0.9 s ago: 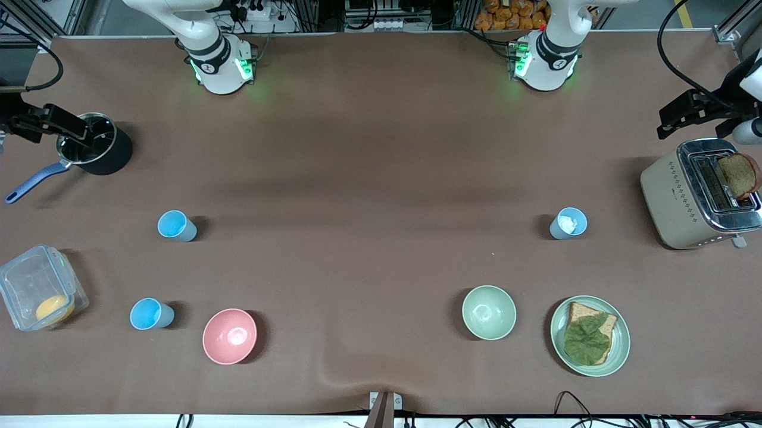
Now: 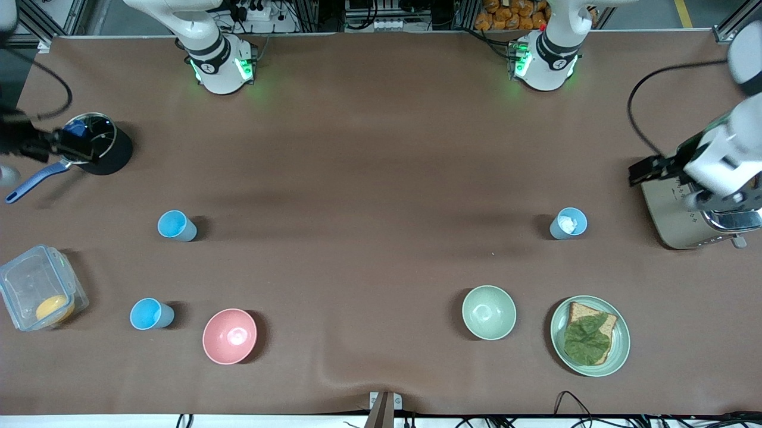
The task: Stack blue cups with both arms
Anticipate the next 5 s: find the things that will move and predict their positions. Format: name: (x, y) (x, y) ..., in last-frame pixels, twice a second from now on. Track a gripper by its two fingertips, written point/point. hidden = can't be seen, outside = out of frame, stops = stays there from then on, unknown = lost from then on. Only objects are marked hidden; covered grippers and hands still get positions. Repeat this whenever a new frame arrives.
empty blue cup: (177, 226) (177, 226) (177, 226) (177, 226) (177, 226) (175, 225) (170, 222) (191, 215) (231, 203) (277, 196) (324, 191)
blue cup with white contents: (568, 224) (568, 224) (568, 224) (568, 224) (562, 233) (528, 230) (458, 213) (410, 203) (379, 200) (371, 199) (371, 200)
robot's left gripper: (632, 183)/(677, 181) (592, 208)/(629, 207) (575, 220)/(609, 218) (575, 224)/(593, 223) (585, 234)/(585, 234) (559, 236)/(560, 236) (487, 215)/(487, 216) (408, 195)/(408, 195) (382, 195)/(383, 195) (374, 200)/(387, 198) (427, 207)/(464, 194)
robot's right gripper: (50, 159)/(96, 160) (80, 208)/(118, 209) (111, 223)/(145, 222) (135, 223)/(166, 222) (145, 225)/(174, 224) (162, 226)/(169, 226) (159, 226)/(160, 226) (160, 212)/(161, 212) (214, 203)/(216, 203) (263, 194)/(264, 194) (313, 187)/(314, 187)

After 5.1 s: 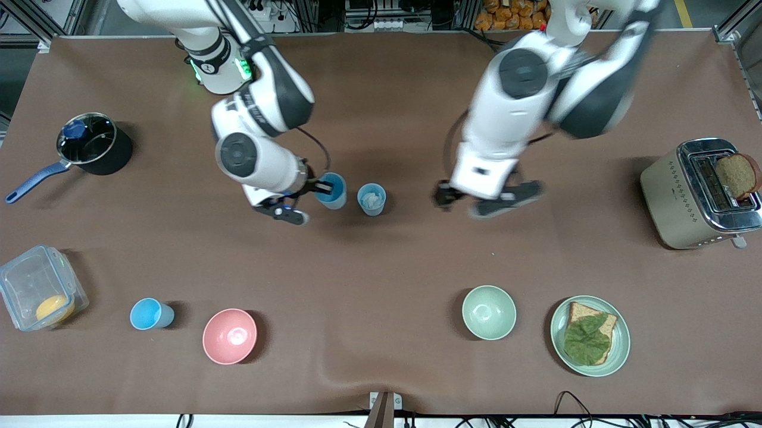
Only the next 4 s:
empty blue cup: (331, 190) (355, 189) (370, 190) stops
robot's left gripper: (446, 208)/(484, 194) (566, 206)/(609, 194) (620, 192)/(667, 187) (639, 182)/(688, 176) (639, 166)/(688, 160) (640, 157)/(690, 151) (639, 157)/(689, 151) (642, 153)/(692, 147) (640, 150)/(691, 143)
robot's right gripper: (321, 187)/(322, 188) (354, 187)/(355, 188) (361, 184)/(362, 184) (359, 185)/(362, 186) (312, 194)/(337, 204) (196, 194)/(231, 199) (111, 173)/(151, 172) (80, 161)/(122, 161) (48, 144)/(95, 143)

